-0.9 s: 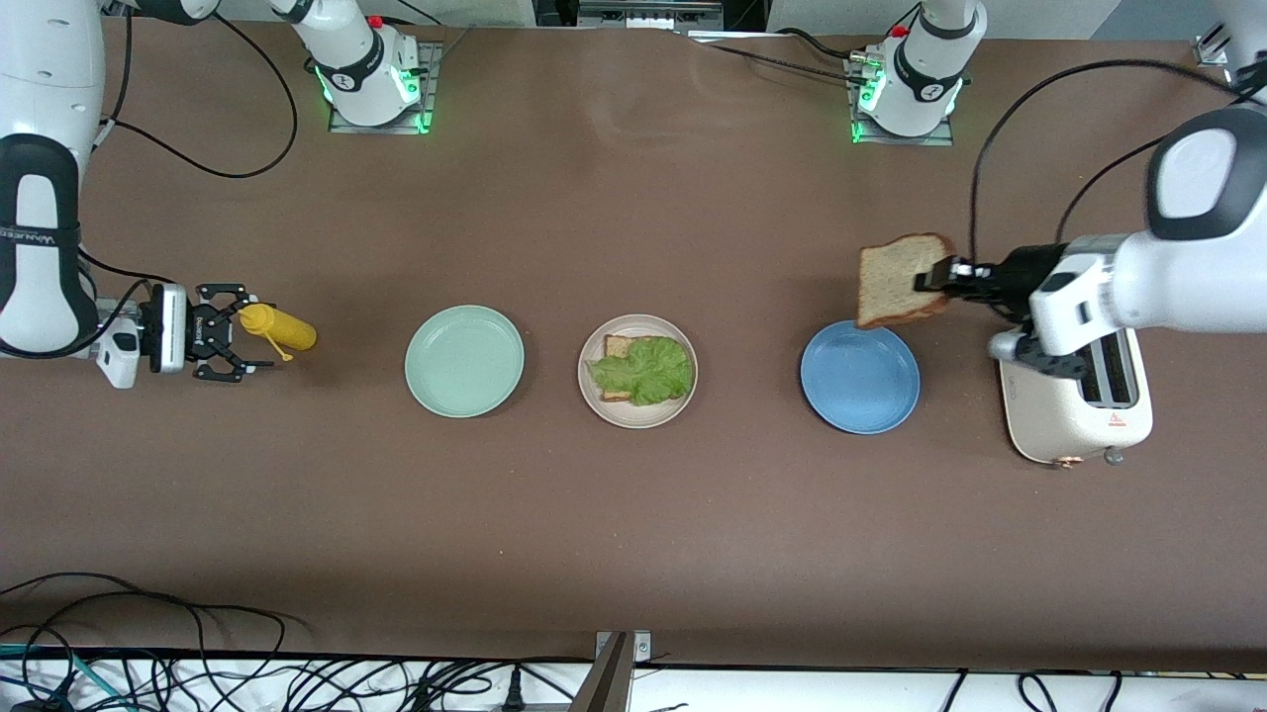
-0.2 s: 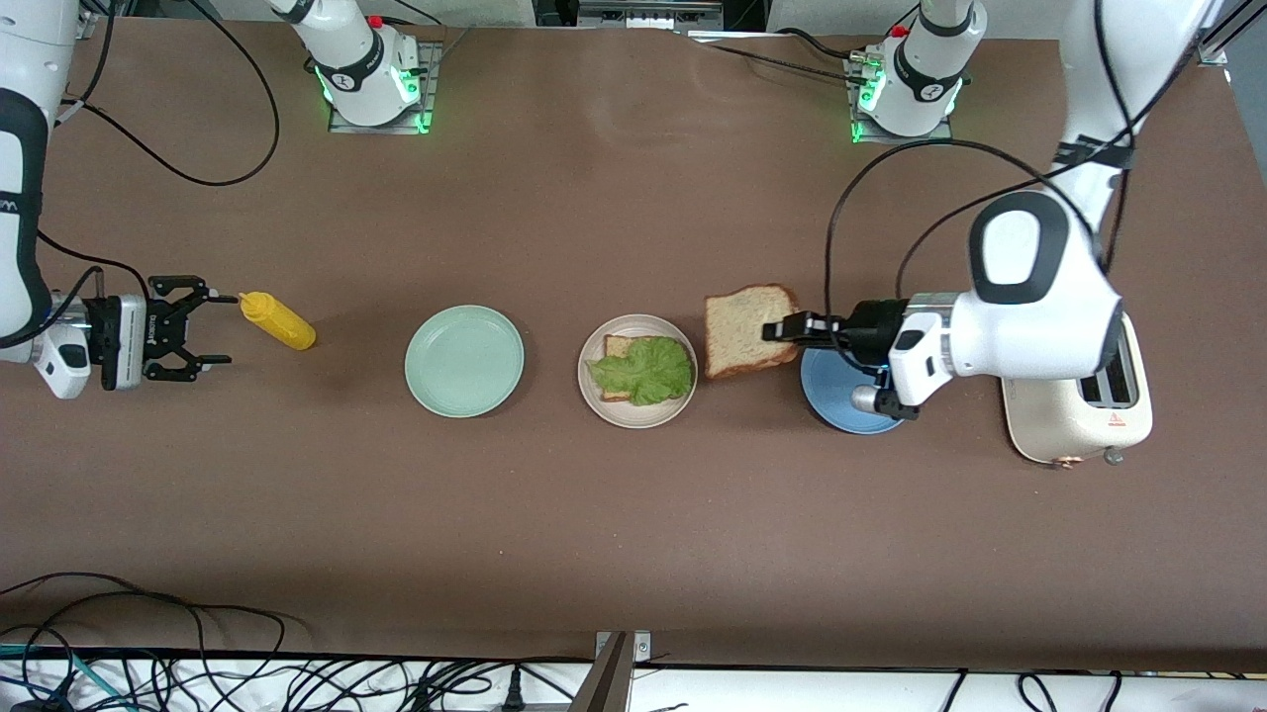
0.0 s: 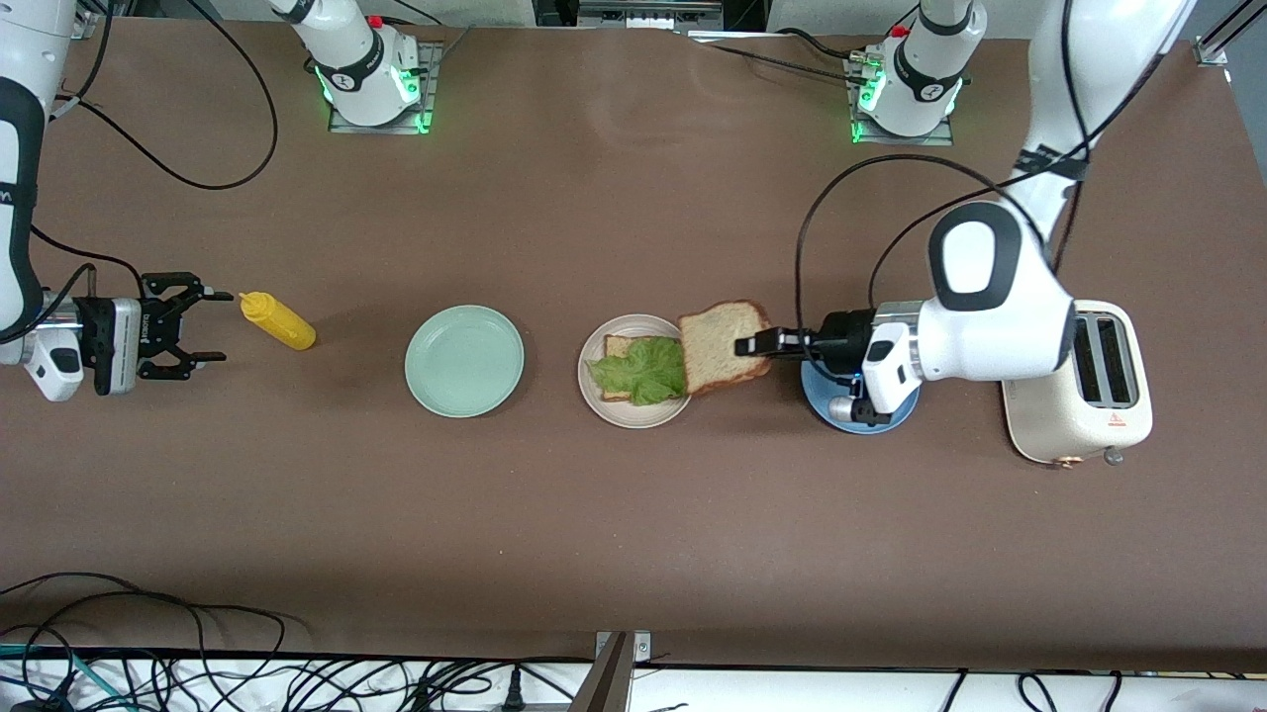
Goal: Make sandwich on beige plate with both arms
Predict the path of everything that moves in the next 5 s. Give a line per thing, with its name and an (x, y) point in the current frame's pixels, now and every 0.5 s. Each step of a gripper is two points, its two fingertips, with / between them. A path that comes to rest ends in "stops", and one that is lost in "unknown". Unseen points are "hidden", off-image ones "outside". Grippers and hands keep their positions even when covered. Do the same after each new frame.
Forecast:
plain bread slice: (723, 346) (662, 352) (631, 354) stops
robot's left gripper: (736, 346)/(740, 347) (653, 365)/(656, 364) (642, 353)/(646, 353) (645, 354)/(670, 361) (683, 358)/(726, 368) (772, 357)/(824, 372) (888, 354)/(954, 368) (977, 311)/(1059, 321) (1000, 254)/(1085, 261) (1008, 242)/(1093, 248) (1038, 248)/(1118, 251)
robot's right gripper: (224, 353)/(231, 299) (207, 348)/(227, 296) (182, 315)/(225, 285) (179, 295)/(241, 286) (178, 295)/(242, 290) (174, 295)/(239, 290) (182, 303)/(249, 297) (186, 304)/(254, 298) stops

